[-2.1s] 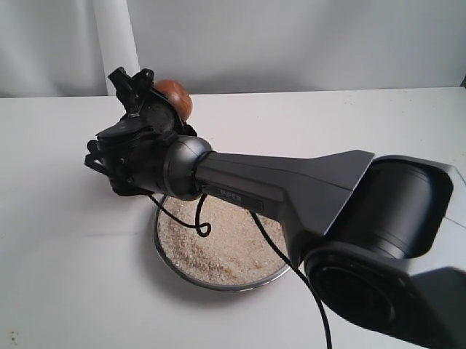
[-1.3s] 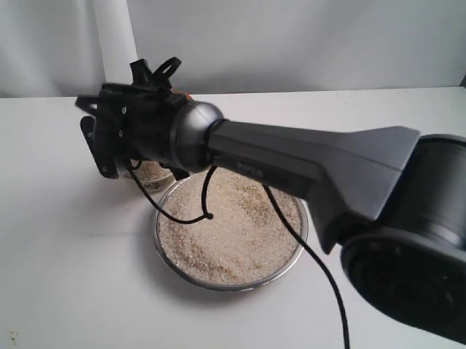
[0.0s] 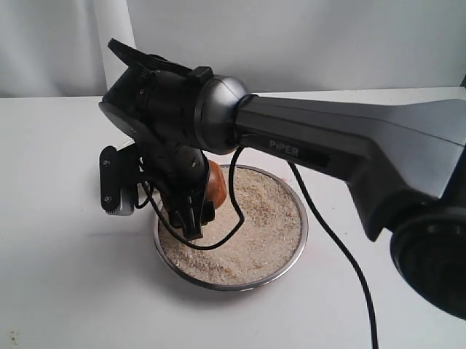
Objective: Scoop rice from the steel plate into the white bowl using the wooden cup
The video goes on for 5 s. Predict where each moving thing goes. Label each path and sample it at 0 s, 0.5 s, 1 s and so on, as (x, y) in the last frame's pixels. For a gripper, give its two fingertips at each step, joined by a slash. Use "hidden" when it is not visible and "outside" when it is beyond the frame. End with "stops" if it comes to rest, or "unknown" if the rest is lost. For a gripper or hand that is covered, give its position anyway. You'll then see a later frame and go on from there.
wooden cup: (199, 186) (204, 203) (220, 187) (238, 187) (250, 199) (235, 199) (228, 199) (230, 200) (230, 201) (224, 179) (214, 149)
robot's right gripper: (198, 222)/(190, 175) (208, 237)/(198, 192) (222, 223)/(213, 179) (264, 214)/(250, 172) (259, 230)/(246, 188) (238, 232)/(228, 190) (227, 235)/(224, 193) (217, 235)/(223, 194) (215, 231)/(228, 190) (205, 201)/(222, 160) (191, 166)/(215, 128)

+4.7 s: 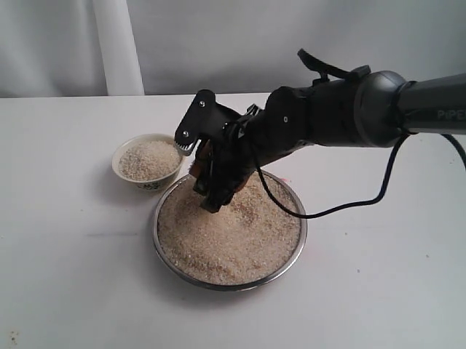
wooden cup: (221, 170) (210, 135) (189, 120) (177, 111) hidden (171, 121) (172, 119) (170, 112) (170, 109) (187, 121) (224, 137)
robot's right gripper: (200, 191)/(219, 151) (186, 154)/(211, 116) (142, 126)/(165, 87) (161, 128)/(175, 87) (164, 146)/(164, 103) (182, 143)/(168, 101) (175, 140)/(156, 98) (174, 122)/(150, 81) (177, 129)/(154, 89) (172, 113)/(155, 66) (198, 133)/(182, 85)

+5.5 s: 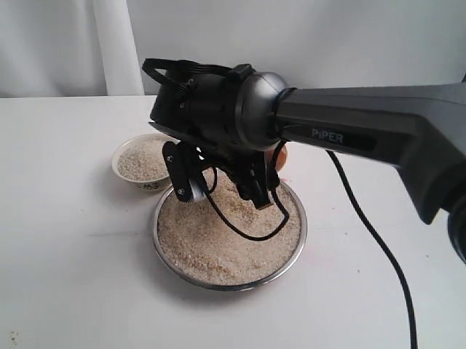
wooden cup: (261, 153) (264, 182) (266, 206) (260, 217) (241, 212) (234, 211) (239, 210) (242, 206) (231, 173) (208, 125) (182, 101)
robot's right gripper: (266, 185)/(247, 142) (270, 216)/(253, 172) (277, 252)/(260, 207) (270, 261)/(253, 218) (240, 251)/(228, 207) (232, 250)/(231, 205) (220, 241)/(229, 199) (227, 231)/(244, 191) (210, 189)/(234, 152) (178, 120)/(206, 82) (166, 121)/(187, 84)

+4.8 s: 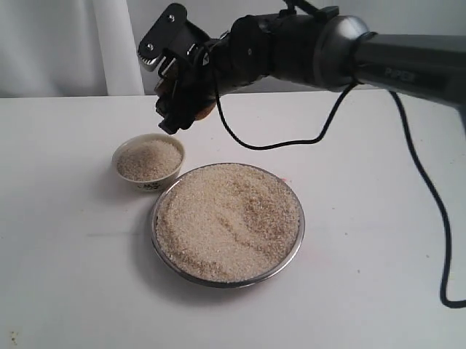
wooden cup: (186, 97) (176, 108) hidden hidden (162, 116) (166, 112) (174, 114) (178, 116) (182, 117) (179, 109) (171, 107)
robot's right gripper: (162, 111)/(188, 74) (163, 127)/(177, 85) (171, 146)/(172, 104) (176, 139)/(174, 97) (164, 135)/(154, 92) (168, 132)/(158, 89) (179, 135)/(169, 93) (188, 143)/(179, 101) (188, 139)/(177, 97) (181, 128)/(166, 87) (177, 130)/(159, 91)

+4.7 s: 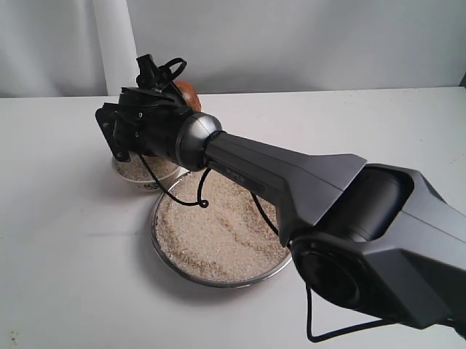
wooden cup: (177, 105) (168, 108) (160, 110) (158, 103) (163, 97) (167, 94) hidden (232, 10) (305, 71) (364, 123) (365, 133)
robot's right gripper: (179, 125)/(162, 85) (174, 129)/(156, 89) (161, 129)/(139, 89) (166, 120)/(139, 84) (174, 110)/(142, 74) (174, 117)/(150, 77) (160, 92)/(171, 38) (205, 3)/outside (285, 67)/(322, 33) (333, 133)/(378, 113) (339, 129)/(385, 108)

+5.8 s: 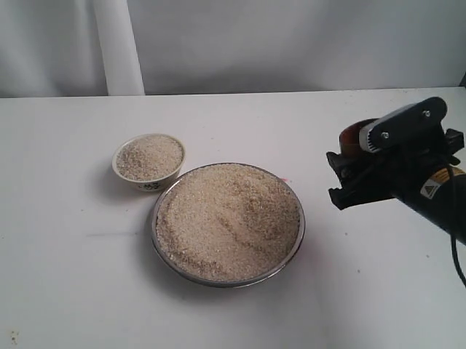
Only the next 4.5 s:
wooden cup: (366, 151) (345, 182) (339, 194) (351, 192) (344, 194) stops
robot's right gripper: (331, 157)/(378, 133) (313, 182)/(355, 161) (307, 196)/(346, 176) (314, 193)/(353, 175) (310, 195)/(349, 176) (308, 194)/(353, 174) (308, 177)/(356, 157) (320, 122)/(352, 107) (397, 45)/(397, 45) outside

